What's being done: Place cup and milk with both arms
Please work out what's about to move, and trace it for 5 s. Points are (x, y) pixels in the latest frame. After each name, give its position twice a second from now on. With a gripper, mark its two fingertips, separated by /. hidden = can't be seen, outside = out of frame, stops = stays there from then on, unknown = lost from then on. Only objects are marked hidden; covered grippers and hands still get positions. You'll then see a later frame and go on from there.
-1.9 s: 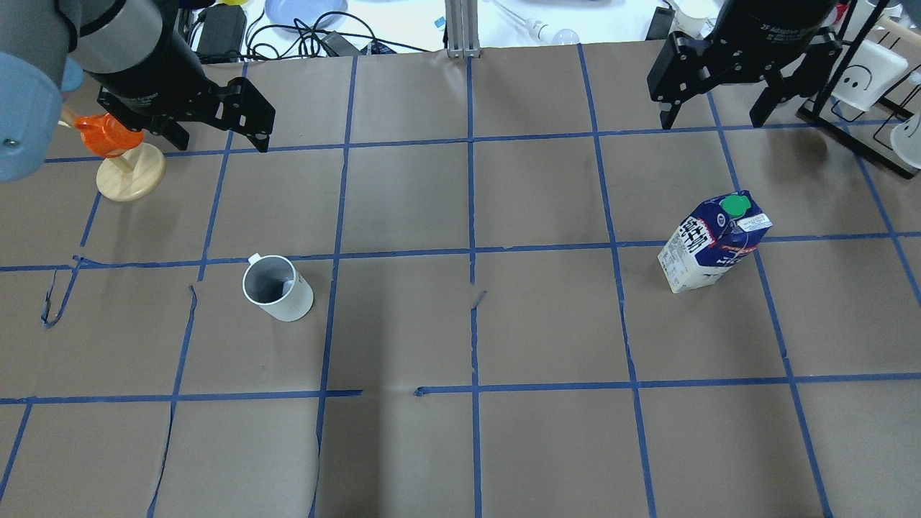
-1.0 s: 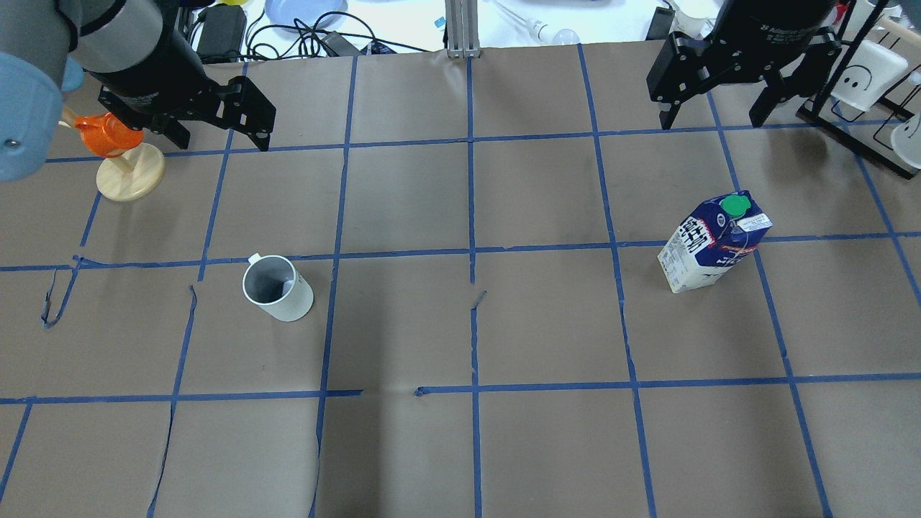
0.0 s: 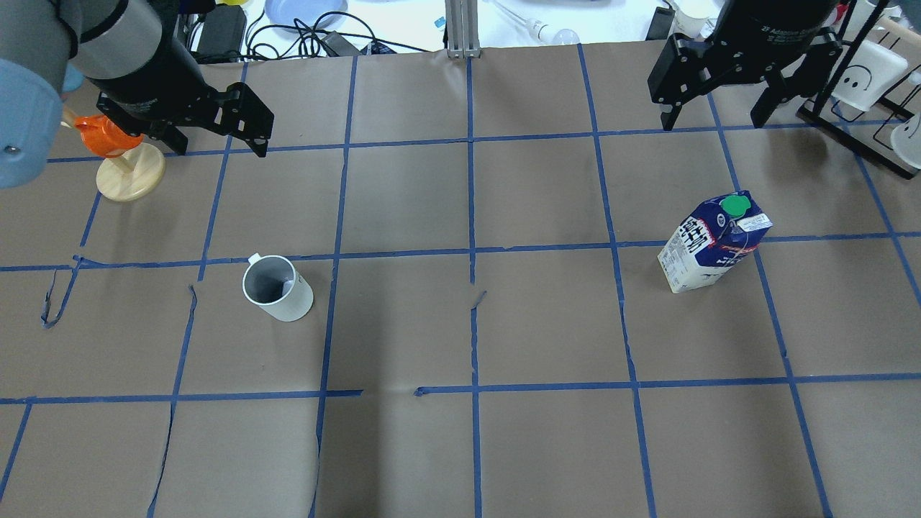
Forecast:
white mug: (278, 288) (278, 288) (278, 288) (278, 288) (278, 288) (286, 277) (317, 237) (348, 197) (411, 163) (456, 161) (465, 169)
robot's left gripper: (189, 149)/(262, 150) (191, 156)/(264, 156) (187, 156)/(259, 157) (169, 201)/(227, 200) (199, 259)/(250, 255) (224, 276)/(266, 273) (272, 274)/(276, 274) (319, 213)/(321, 212) (391, 164)/(394, 163) (437, 164)/(439, 164) (443, 182)/(458, 177)

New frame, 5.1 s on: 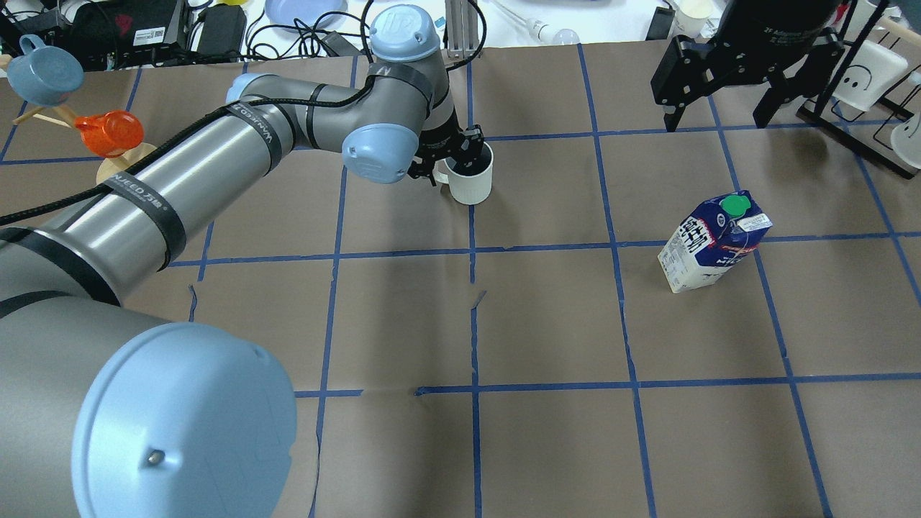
blue and white milk carton: (712, 242) (712, 242) (712, 242) (712, 242) (712, 242) (712, 242) (714, 243) (712, 213) (693, 182) (614, 157) (574, 152)
robot's left gripper: (438, 178)/(457, 172) (345, 137)/(391, 126) (201, 110)/(270, 107) (183, 123)/(256, 120) (197, 133)/(270, 131) (196, 133)/(270, 131) (196, 130)/(270, 128) (198, 128)/(272, 126) (199, 126)/(272, 123) stops
robot's right gripper: (672, 125)/(754, 122) (672, 125)/(754, 122) (712, 125)/(788, 117) (743, 155)/(810, 150) (713, 194)/(775, 190) (700, 221)/(757, 213) (715, 229)/(754, 222) (726, 218)/(750, 214) (699, 160)/(724, 158) (609, 134)/(632, 135) (544, 130)/(567, 134)

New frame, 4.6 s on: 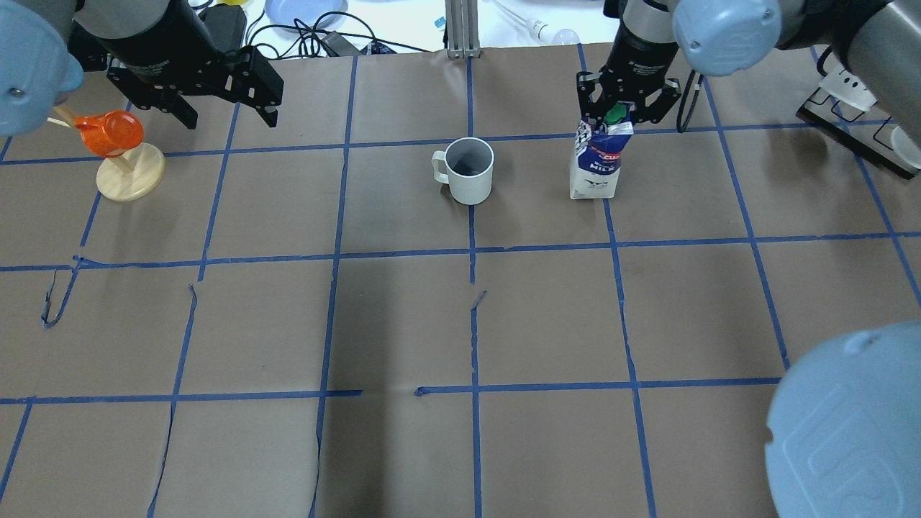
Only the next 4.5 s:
blue and white milk carton: (600, 152) (569, 152) (538, 152) (522, 152) stops
robot's right gripper: (596, 133)/(619, 135) (535, 129)/(558, 133) (521, 128)/(543, 132) (511, 122)/(560, 131) (549, 104)/(615, 109) (632, 120)/(714, 115) (641, 130)/(724, 124) (639, 124)/(722, 118) stops

